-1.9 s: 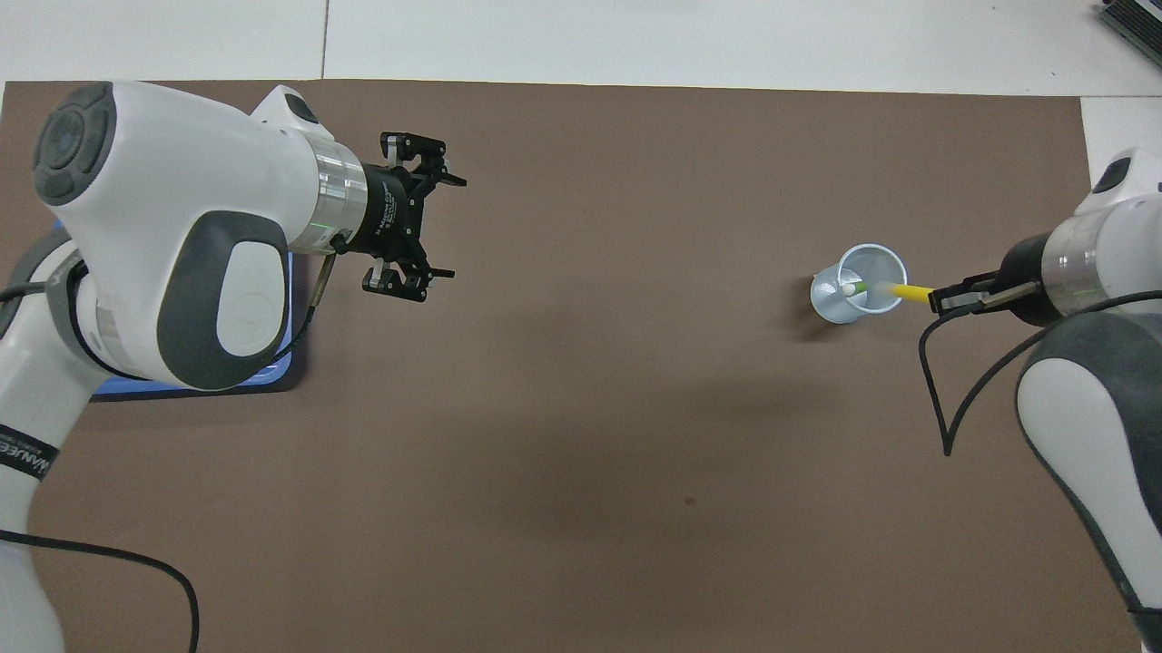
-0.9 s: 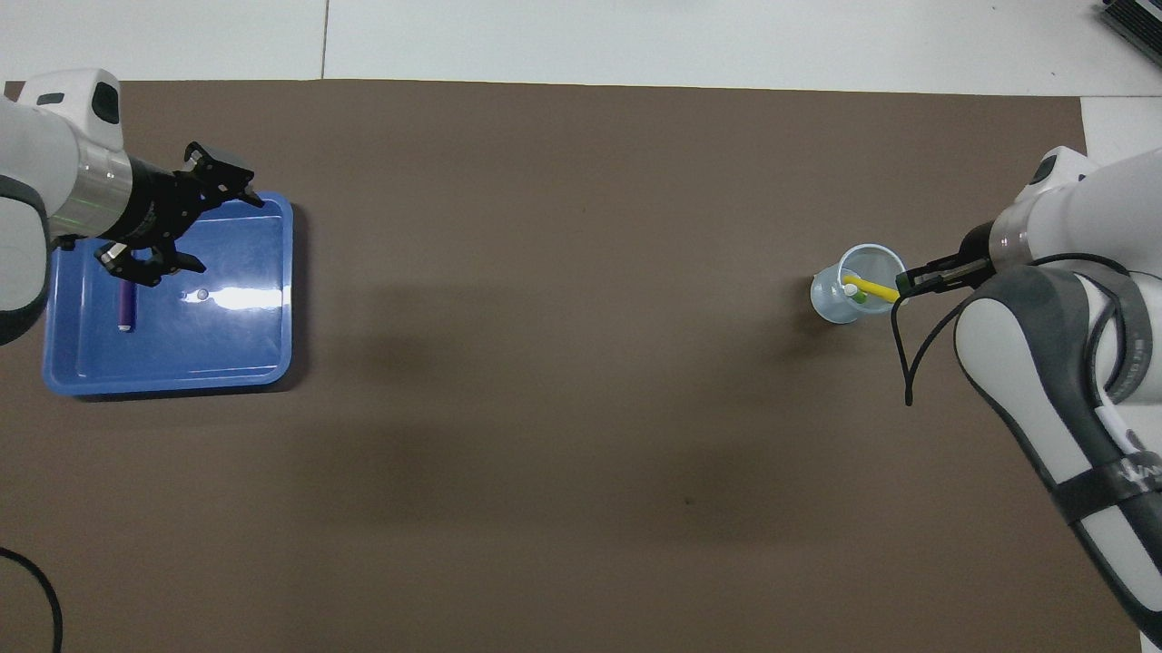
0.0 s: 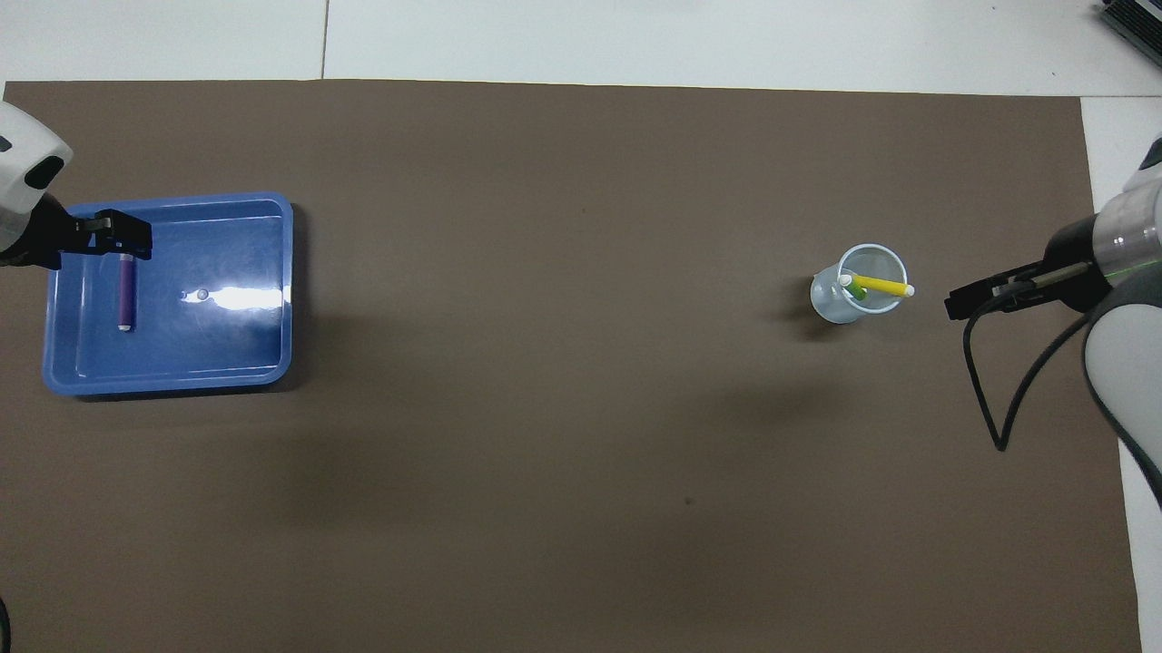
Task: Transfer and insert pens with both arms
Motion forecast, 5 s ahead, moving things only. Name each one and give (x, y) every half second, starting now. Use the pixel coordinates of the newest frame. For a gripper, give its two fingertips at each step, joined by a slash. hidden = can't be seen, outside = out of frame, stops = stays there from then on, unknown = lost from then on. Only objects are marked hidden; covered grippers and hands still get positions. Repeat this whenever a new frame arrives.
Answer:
purple pen: (127, 283) (127, 283) (127, 283) (127, 283) (127, 283) (127, 283) (128, 284) (128, 288) (134, 285) (182, 277) (248, 271)
robot's left gripper: (142, 249)/(57, 259) (101, 252)/(14, 248) (118, 270)/(43, 267) (139, 254)/(68, 253) (147, 257)/(78, 255) (147, 264)/(93, 263) (139, 266)/(117, 266) (134, 270)/(122, 270) (131, 267)/(119, 268) (165, 259)/(153, 263) (266, 250)/(256, 259)
robot's right gripper: (1012, 293)/(950, 307) (1049, 316)/(980, 333) (1049, 320)/(980, 336) (1059, 327)/(989, 343) (1053, 330)/(983, 346) (1051, 335)/(980, 352) (1062, 334)/(976, 353) (1084, 333)/(999, 354) (1079, 332)/(994, 355) (1044, 331)/(967, 354) (942, 330)/(881, 322)

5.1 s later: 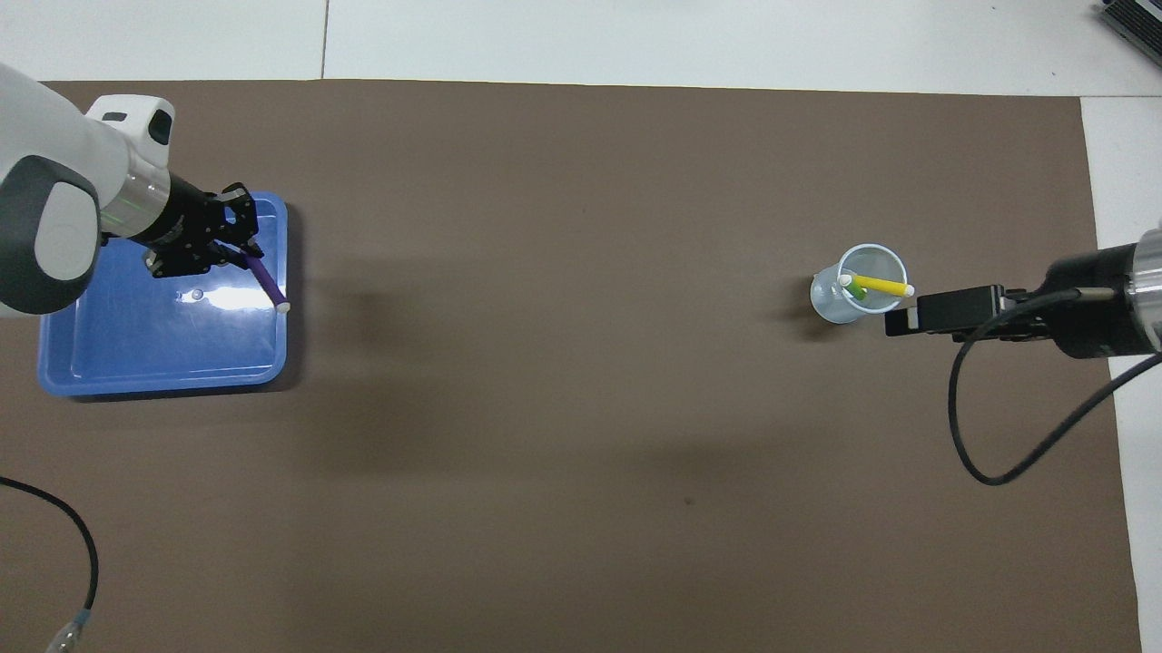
purple pen: (256, 270) (391, 260) (539, 263) (602, 276) (643, 287) (661, 290) (664, 289) (657, 286) (702, 283) (823, 282) (918, 282)
robot's left gripper: (287, 251)/(278, 260) (385, 246)/(380, 259) (519, 252)/(517, 266) (593, 268)/(592, 282) (613, 274)/(611, 289) (629, 277)/(628, 292) (630, 275)/(628, 290) (632, 266)/(628, 300) (623, 233)/(615, 318) (541, 187)/(531, 275) (406, 168)/(389, 258)
robot's right gripper: (916, 325)/(856, 314) (787, 313)/(740, 286) (724, 306)/(679, 277) (703, 304)/(657, 278) (695, 301)/(657, 280) (684, 298)/(658, 284) (677, 294)/(666, 288) (679, 292)/(667, 286) (718, 286)/(705, 282) (852, 282)/(836, 282) (960, 276)/(942, 281)

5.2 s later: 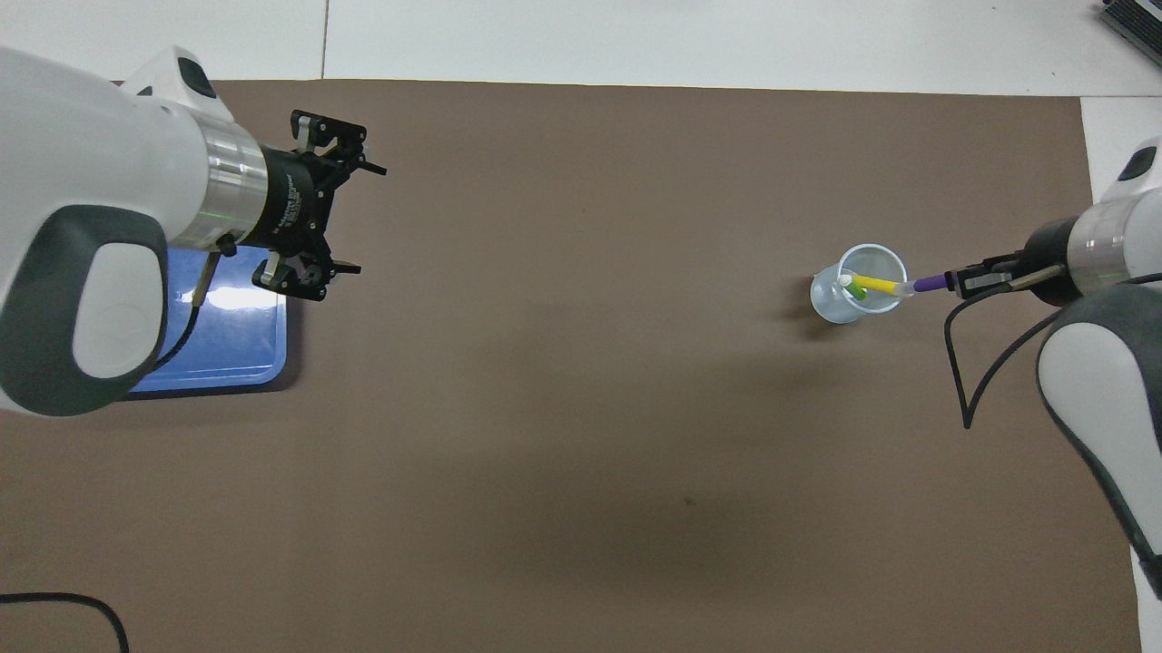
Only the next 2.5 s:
purple pen: (941, 283) (905, 279) (892, 281) (881, 296) stops
robot's left gripper: (368, 172)/(345, 262) (224, 199)/(174, 274) (179, 246)/(91, 286) (172, 282)/(79, 308) (176, 285)/(82, 310) (174, 301)/(77, 312)
robot's right gripper: (967, 276)/(949, 281) (934, 273)/(918, 277) (923, 272)/(908, 276) (949, 269)/(886, 279) (1009, 288)/(931, 300) (1066, 325)/(979, 339)

